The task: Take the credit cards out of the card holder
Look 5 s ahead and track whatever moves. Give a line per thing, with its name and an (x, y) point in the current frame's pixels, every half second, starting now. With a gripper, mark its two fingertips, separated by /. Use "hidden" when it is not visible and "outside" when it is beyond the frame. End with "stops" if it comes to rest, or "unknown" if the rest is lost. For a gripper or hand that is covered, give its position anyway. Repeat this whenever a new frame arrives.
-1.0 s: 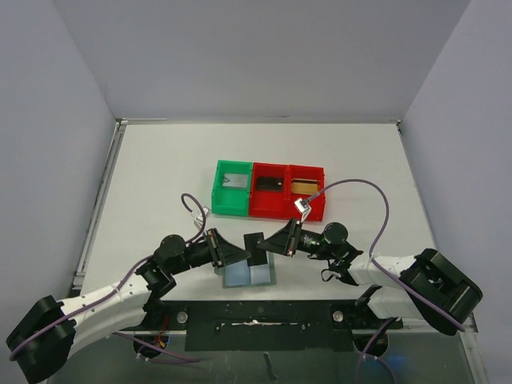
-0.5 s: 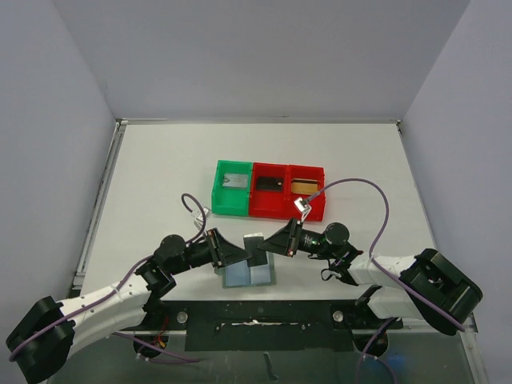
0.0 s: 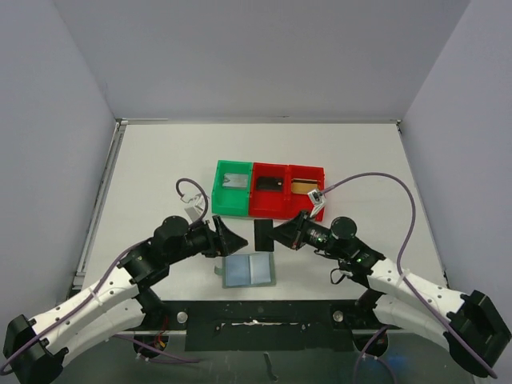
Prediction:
black credit card: (263, 235) hidden hidden hidden hidden hidden hidden hidden hidden (270, 184) (270, 184)
robot's left gripper: (234, 242)/(246, 242) (194, 229)/(212, 226) (176, 216)/(195, 213) (174, 216)/(193, 213) (174, 216)/(193, 213) (173, 216)/(193, 212) (174, 216)/(194, 213) (176, 216)/(195, 214) (179, 217)/(198, 215) (209, 231)/(222, 230) (231, 260)/(243, 259)
robot's right gripper: (266, 232)/(266, 232) (280, 215)/(280, 215) (280, 184)/(280, 184) (268, 180)/(268, 180) (266, 181)/(266, 181) (269, 181)/(269, 180) (270, 185)/(271, 179) (269, 187)/(270, 176) (265, 178)/(272, 164) (265, 209)/(279, 206) (260, 256)/(267, 257)

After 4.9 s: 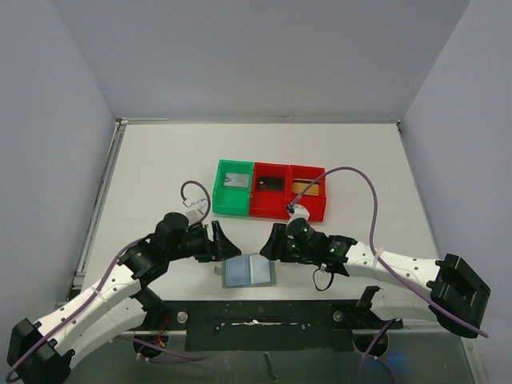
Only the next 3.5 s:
robot's left gripper: (228, 252)/(240, 251) (230, 269)/(242, 268) (232, 273)/(238, 272) (229, 271)/(238, 270) (235, 269)/(241, 268) (240, 269)/(243, 268) (212, 245)/(231, 242) (160, 197)/(180, 189)
robot's right gripper: (262, 252)/(271, 253) (261, 260)/(269, 261) (259, 264)/(260, 265) (260, 266)/(265, 267) (259, 265)/(264, 266) (258, 265)/(264, 266) (279, 223)/(302, 226) (324, 171)/(357, 173)

